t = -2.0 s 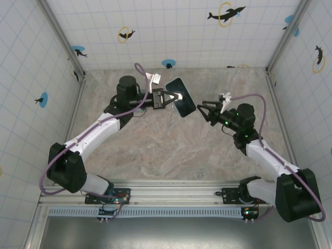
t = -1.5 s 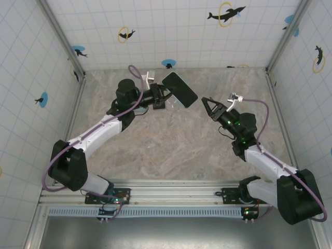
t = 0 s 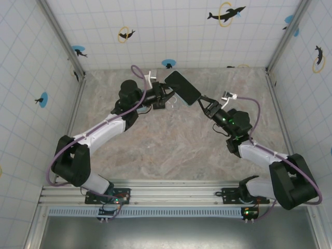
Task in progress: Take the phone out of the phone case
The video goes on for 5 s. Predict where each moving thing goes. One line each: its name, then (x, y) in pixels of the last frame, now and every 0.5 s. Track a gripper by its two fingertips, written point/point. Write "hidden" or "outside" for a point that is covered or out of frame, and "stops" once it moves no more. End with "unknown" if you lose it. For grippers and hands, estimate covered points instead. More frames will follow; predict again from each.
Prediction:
black phone: (183, 88) (185, 90) (186, 90) (187, 89) (190, 85) (190, 80) (189, 76) stops
light blue phone case: (183, 88) (185, 90) (186, 90) (187, 89) (190, 86) (190, 80) (189, 76) stops
left gripper: (178, 86)/(175, 92) (180, 87)/(177, 93) (181, 87)/(178, 93) (183, 87)/(181, 94) (185, 86)/(183, 94) (186, 85)/(185, 95) (188, 84)/(188, 95) (189, 84)/(190, 94) (189, 86)/(190, 96) stops
right gripper: (198, 100)/(201, 96) (196, 104)/(200, 100) (196, 105)/(201, 100) (198, 103)/(203, 98) (200, 100)/(205, 96) (196, 95)/(201, 91) (192, 91)/(198, 89) stops

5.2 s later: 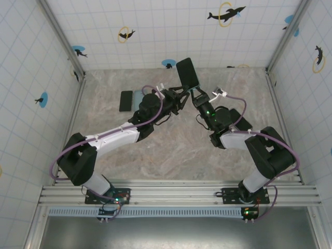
black phone: (188, 74) (187, 75) (189, 75) (190, 74) (191, 73) (189, 83) (190, 91) (192, 93) (191, 95) stops
light blue phone case: (188, 75) (187, 76) (189, 76) (191, 78) (200, 79) (213, 85) (218, 91) (219, 94) (218, 95) (217, 96) (215, 97)
left gripper: (188, 86)/(189, 93) (188, 84)/(188, 91) (189, 84)/(188, 89) (190, 82)/(189, 87) (190, 81)/(189, 85) (187, 88)/(186, 92) (188, 95)/(187, 98) (189, 97)/(188, 100) (188, 98)/(187, 102) stops
right gripper: (191, 90)/(197, 88) (191, 90)/(196, 88) (191, 90)/(197, 88) (192, 89)/(195, 88) (200, 89)/(202, 88) (213, 96)/(216, 95) (219, 101)/(221, 101) (219, 104)/(222, 103) (218, 105)/(221, 104) (218, 106)/(220, 105) (215, 106)/(218, 106)

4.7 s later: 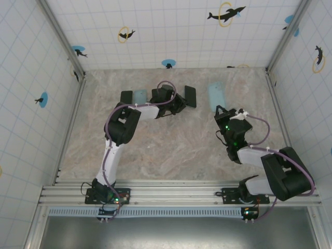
light blue phone case: (217, 97) (214, 98) (212, 99) (209, 99) (205, 98) stops
left gripper: (187, 101)/(186, 104) (186, 98)/(185, 102) (186, 95)/(185, 100) (185, 94)/(183, 100) (184, 95)/(180, 101) (184, 94)/(180, 101) (184, 94)/(180, 101) (184, 93)/(181, 100) (184, 91)/(180, 98) (191, 91)/(187, 97) (201, 93)/(196, 97)
right gripper: (217, 106)/(219, 106) (214, 106)/(216, 105) (211, 106)/(213, 105) (207, 106)/(210, 104) (204, 105)/(207, 103) (204, 104)/(207, 102) (204, 103)/(207, 100) (203, 105)/(206, 101) (202, 104)/(205, 101) (211, 107)/(214, 103) (222, 110)/(225, 107)

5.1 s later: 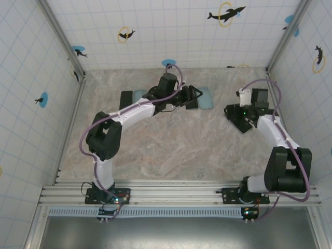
black phone in pale lavender case: (239, 120) (239, 120) (239, 120) (239, 120) (239, 120) (236, 119) (224, 111) (217, 108) (214, 108) (211, 108) (204, 95)
left gripper: (203, 93)/(198, 97) (200, 104)/(198, 107) (201, 106)/(199, 108) (201, 107)/(200, 109) (201, 107)/(200, 109) (203, 106)/(201, 108) (209, 103)/(208, 105) (212, 101)/(210, 104) (211, 102)/(209, 105) (210, 102)/(208, 105) (200, 89)/(197, 94)
right gripper: (225, 111)/(227, 107) (234, 128)/(240, 123) (233, 127)/(241, 121) (234, 128)/(241, 121) (234, 127)/(241, 122) (232, 125)/(238, 121) (219, 119)/(224, 116) (212, 117)/(216, 114) (209, 117)/(213, 114) (206, 117)/(211, 114) (205, 114)/(211, 112)

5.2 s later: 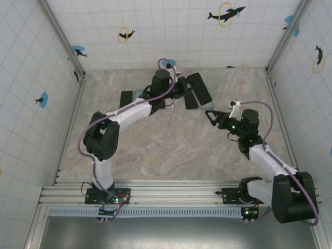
black phone in pale lavender case: (200, 89) (200, 86) (201, 84) (200, 82) (199, 79) (198, 78) (197, 78) (196, 78) (189, 92) (186, 101) (185, 102)
left gripper: (195, 82)/(192, 88) (195, 80)/(191, 86) (197, 78)/(193, 84) (197, 76)/(193, 82) (195, 74)/(191, 80) (193, 73)/(189, 79) (193, 72)/(190, 78) (192, 72)/(189, 77) (187, 87)/(186, 89) (186, 96)/(184, 98) (185, 97)/(183, 99)
right gripper: (205, 112)/(211, 110) (202, 101)/(206, 101) (201, 101)/(204, 99) (200, 98)/(203, 96) (199, 96)/(203, 94) (198, 95)/(203, 93) (201, 96)/(206, 93) (204, 100)/(210, 96) (198, 111)/(203, 105) (193, 119)/(197, 112) (190, 120)/(195, 112)

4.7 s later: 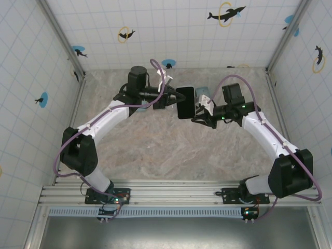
black phone in pale lavender case: (186, 103) (184, 102) (183, 101) (181, 97) (183, 105) (183, 101) (183, 94) (183, 88) (184, 88) (187, 88) (187, 87)
left gripper: (185, 98)/(184, 100) (184, 96)/(183, 99) (183, 96)/(182, 98) (181, 93)/(179, 95) (183, 99)/(181, 101) (183, 95)/(181, 97) (181, 87)/(178, 90) (179, 81)/(176, 86) (179, 81)/(176, 87) (182, 81)/(178, 87) (185, 80)/(180, 87)
right gripper: (191, 120)/(196, 113) (190, 119)/(195, 112) (189, 118)/(193, 111) (187, 114)/(190, 106) (193, 107)/(192, 100) (196, 108)/(199, 102) (199, 105)/(204, 100) (199, 100)/(204, 97) stops

